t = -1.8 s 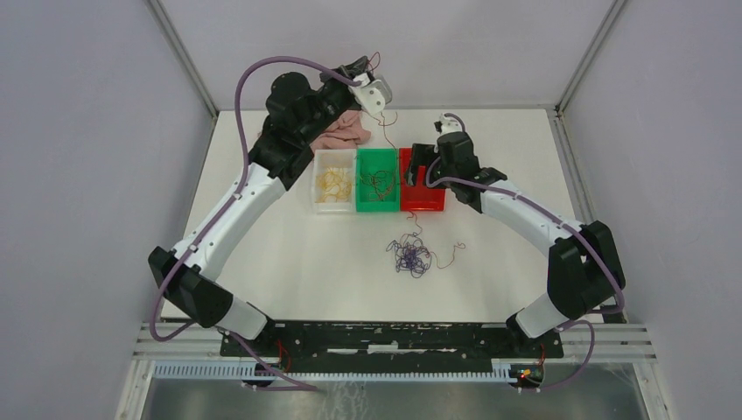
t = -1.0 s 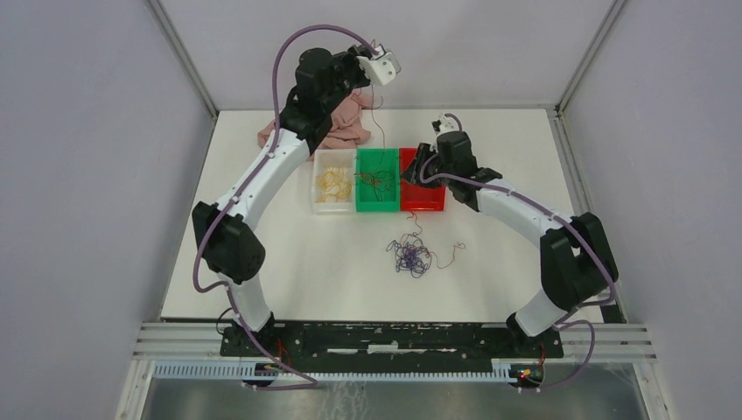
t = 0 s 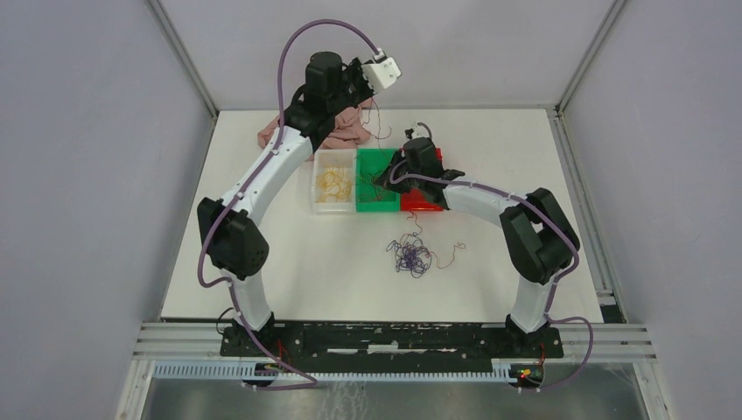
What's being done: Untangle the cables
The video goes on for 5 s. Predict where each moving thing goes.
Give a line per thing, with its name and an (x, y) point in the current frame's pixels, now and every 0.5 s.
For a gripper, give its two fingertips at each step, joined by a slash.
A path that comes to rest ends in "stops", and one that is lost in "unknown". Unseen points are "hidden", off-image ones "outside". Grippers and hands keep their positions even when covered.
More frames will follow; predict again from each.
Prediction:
thin red cable: (377, 153) (378, 158) (377, 168) (378, 176) (379, 181) stops
robot's left gripper: (372, 74)/(372, 74) (373, 90)/(373, 90) (372, 119)/(372, 119) (374, 139)/(374, 139) (384, 165)/(384, 165) (376, 181)/(376, 181) (374, 165)/(381, 186) (374, 146)/(383, 175) (354, 148)/(364, 175) (348, 161)/(353, 176) (356, 173)/(356, 173)
robot's right gripper: (376, 182)/(376, 182) (381, 188)/(381, 188) (379, 185)/(380, 186) (418, 165)/(424, 169) (440, 164)/(443, 167) (439, 164)/(441, 166) (438, 167)/(440, 169) (437, 168)/(440, 171) stops

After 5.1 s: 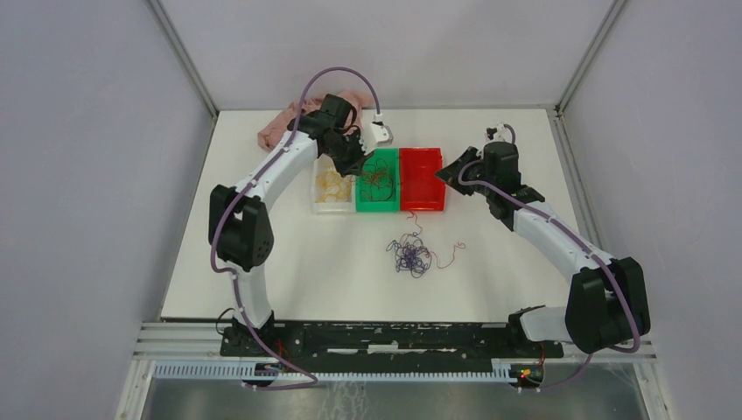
thin red cable: (428, 245) (428, 245) (428, 245) (428, 245) (428, 245) (428, 245) (428, 241) (427, 217) (424, 204) (419, 207) (414, 211)
tangled purple cable: (409, 254) (409, 254) (409, 254) (409, 254) (409, 254) (409, 254) (409, 253) (411, 245) (438, 227) (427, 230) (416, 234)
robot's left gripper: (361, 174)/(361, 174) (382, 176)/(382, 176) (373, 178)/(375, 182) (373, 153)/(385, 179) (356, 119)/(375, 147) (350, 121)/(371, 149) (351, 126)/(371, 154) (357, 140)/(373, 169) (381, 178)/(386, 211) (400, 201)/(404, 223) (407, 207)/(407, 207)
robot's right gripper: (437, 173)/(438, 174) (438, 173)/(438, 173) (438, 173)/(438, 173) (436, 175)/(447, 183) (461, 218)/(485, 233) (451, 254)/(469, 264) (447, 259)/(450, 261) (446, 195)/(446, 195) (423, 174)/(423, 174) (401, 174)/(401, 174) (393, 179)/(400, 179)

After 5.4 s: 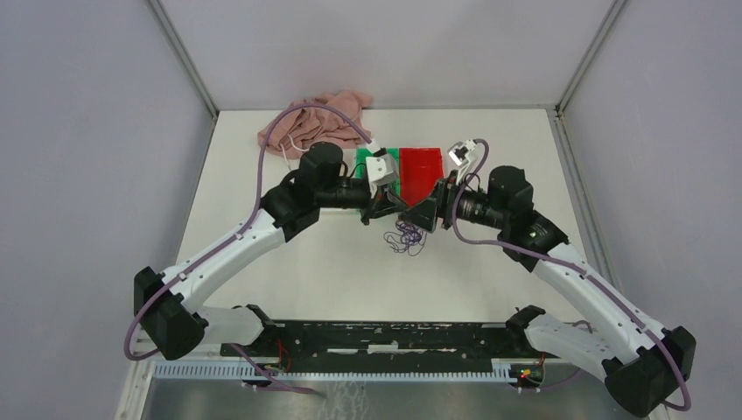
thin red cable: (409, 215) (403, 211) (400, 203) (386, 168) (384, 173) (380, 182) (379, 180) (379, 178) (379, 185) stops
tangled purple cable: (406, 237) (395, 239) (392, 245) (393, 269) stops
robot's left gripper: (408, 207)/(408, 207) (410, 208)/(410, 208) (411, 196)/(411, 196) (410, 151)/(410, 151) (407, 145)/(407, 145) (402, 149)/(402, 149) (388, 137)/(388, 137) (397, 109)/(397, 109) (391, 148)/(391, 148) (383, 175)/(383, 175) (383, 154)/(394, 177)
robot's right gripper: (400, 214)/(411, 206) (395, 213)/(408, 201) (383, 218)/(391, 213) (393, 243)/(402, 241) (399, 215)/(413, 211) (406, 203)/(423, 200) (419, 200)/(436, 198) (421, 201)/(437, 199) (426, 203)/(441, 203) (432, 202)/(446, 202) (432, 197)/(447, 198)

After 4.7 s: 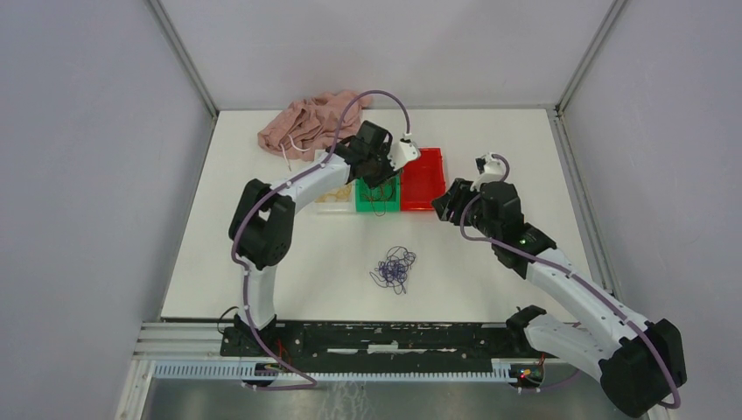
robot's left gripper: (379, 172)/(384, 182) (381, 156)/(392, 181) (346, 132)/(360, 147) (355, 139)/(369, 149) (363, 151)/(369, 155) (368, 157)/(368, 157) (379, 169)/(379, 169) (374, 171)/(381, 180) (372, 146)/(388, 168) (363, 144)/(381, 168) (328, 149)/(350, 172)
robot's right gripper: (433, 201)/(447, 202) (430, 194)/(445, 195) (428, 196)/(442, 197) (427, 197)/(439, 199) (428, 199)/(438, 200) (429, 203)/(437, 204) (430, 203)/(437, 204) (430, 204)/(437, 205) (427, 206)/(434, 207) (421, 206)/(430, 207) (396, 241)/(404, 240)

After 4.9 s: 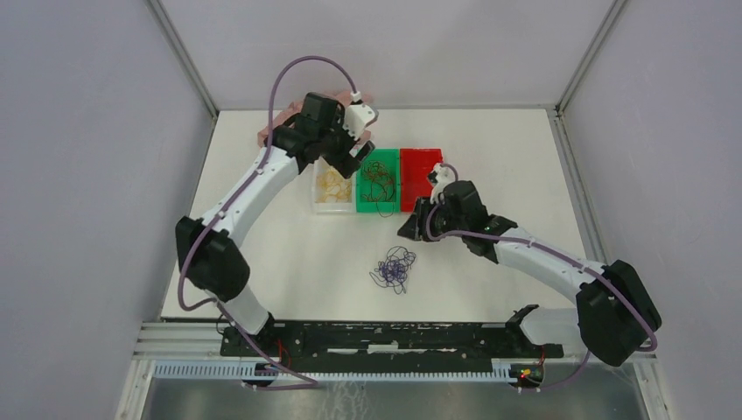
tangled purple cable: (393, 269) (393, 269) (392, 269) (392, 268) (370, 239) (363, 233) (365, 235) (365, 236) (355, 241) (354, 239) (364, 242)
robot's left gripper: (337, 143)/(359, 166) (328, 180)/(347, 204) (329, 196)/(345, 221) (327, 200)/(343, 226) (331, 202)/(344, 231) (341, 209)/(351, 238) (359, 211)/(365, 229) (363, 221)/(363, 221) (359, 220)/(359, 220) (364, 221)/(364, 221) (376, 212)/(376, 212)
robot's right gripper: (399, 231)/(407, 231) (395, 257)/(402, 255) (385, 252)/(392, 250) (377, 244)/(381, 243) (366, 220)/(366, 220) (357, 213)/(357, 213) (353, 211)/(353, 211) (350, 208)/(350, 208) (365, 210)/(367, 207) (396, 193)/(407, 184) (365, 230)/(378, 213)

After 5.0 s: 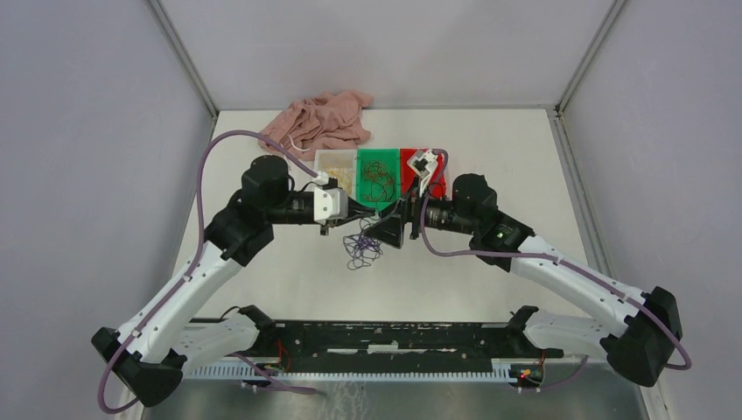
tangled purple cable: (363, 244) (376, 223) (382, 236) (363, 218) (344, 200) (358, 197) (373, 195) (346, 234) (355, 233) (362, 220) (347, 210)
robot's left gripper: (375, 212)/(375, 212) (384, 212)/(384, 212) (387, 193)/(387, 193) (374, 149)/(374, 149) (341, 78)/(341, 78) (344, 104)/(344, 104) (362, 136)/(362, 136) (363, 141)/(363, 141) (363, 149)/(363, 149) (372, 151)/(372, 151) (373, 143)/(373, 143)
robot's right gripper: (366, 230)/(379, 213) (357, 218)/(376, 205) (371, 239)/(392, 232) (375, 244)/(393, 239) (388, 255)/(400, 253) (374, 231)/(393, 222) (359, 217)/(370, 204) (363, 219)/(373, 207) (365, 192)/(375, 177) (344, 190)/(354, 182) (334, 204)/(342, 200)

